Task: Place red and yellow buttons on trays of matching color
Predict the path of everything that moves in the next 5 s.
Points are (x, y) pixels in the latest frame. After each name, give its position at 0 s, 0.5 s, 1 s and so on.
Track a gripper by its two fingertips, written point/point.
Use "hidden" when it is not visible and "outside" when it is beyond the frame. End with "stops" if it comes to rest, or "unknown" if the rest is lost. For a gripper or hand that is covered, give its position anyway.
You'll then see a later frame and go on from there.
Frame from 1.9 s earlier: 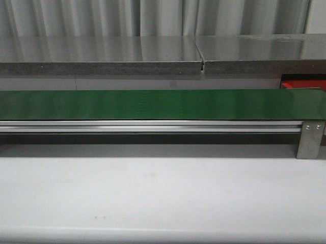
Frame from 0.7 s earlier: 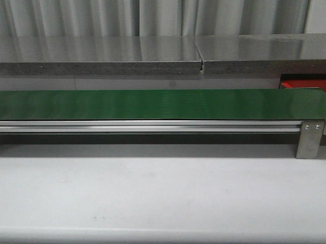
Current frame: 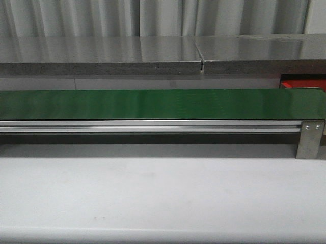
red push button: hidden hidden hidden hidden hidden (1, 102) (3, 94) (9, 90) (20, 90) (31, 90) (42, 90)

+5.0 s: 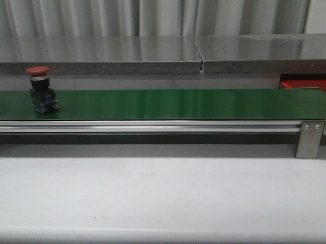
red push button: (42, 90) (53, 90) (64, 90) (74, 90) (85, 90) (95, 90) (106, 90) (119, 90) (131, 90) (142, 90) (154, 90)
yellow push button: hidden hidden hidden hidden hidden hidden hidden hidden hidden (3, 94) (8, 89)

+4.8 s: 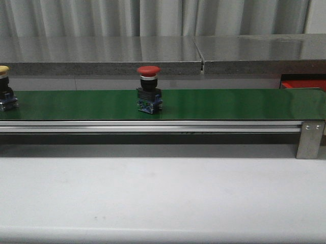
red push button: (150, 90) (160, 89) (171, 89) (182, 89) (191, 89) (199, 89) (212, 66) (265, 23) hidden hidden hidden
yellow push button: (6, 89) (12, 88) (22, 88) (32, 88) (42, 88) (52, 88) (62, 88) (73, 88) (84, 88) (94, 88) (104, 88)
robot's right gripper: outside outside (281, 25)/(313, 19) (215, 64)/(237, 58) (190, 70)/(210, 66) (190, 78)/(203, 76) (196, 56)/(207, 55) (278, 9)/(290, 10) outside outside outside

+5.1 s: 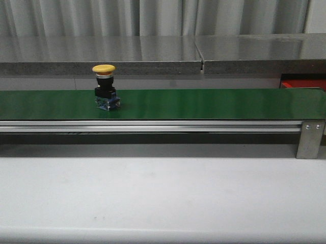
yellow push button: (106, 88) (116, 88) (126, 88) (137, 88) (148, 88) (158, 87) (169, 87) (179, 87) (189, 87) (199, 86) (213, 84)
robot's right gripper: outside (322, 88)/outside outside (260, 37)/(275, 38) (202, 49)/(210, 46) (179, 52)/(188, 47) (178, 60)/(186, 55) (181, 62)/(189, 57) (184, 66)/(191, 61) (190, 71)/(197, 64) (208, 80)/(212, 75)

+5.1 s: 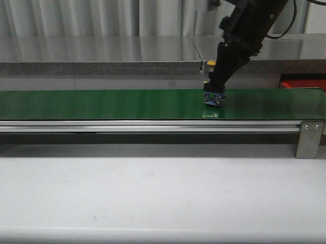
yellow push button: (216, 83) (242, 53) hidden hidden hidden hidden hidden hidden hidden hidden hidden
robot's right gripper: (211, 79)/(216, 75) (235, 50)/(241, 47) outside outside outside outside outside outside outside outside outside

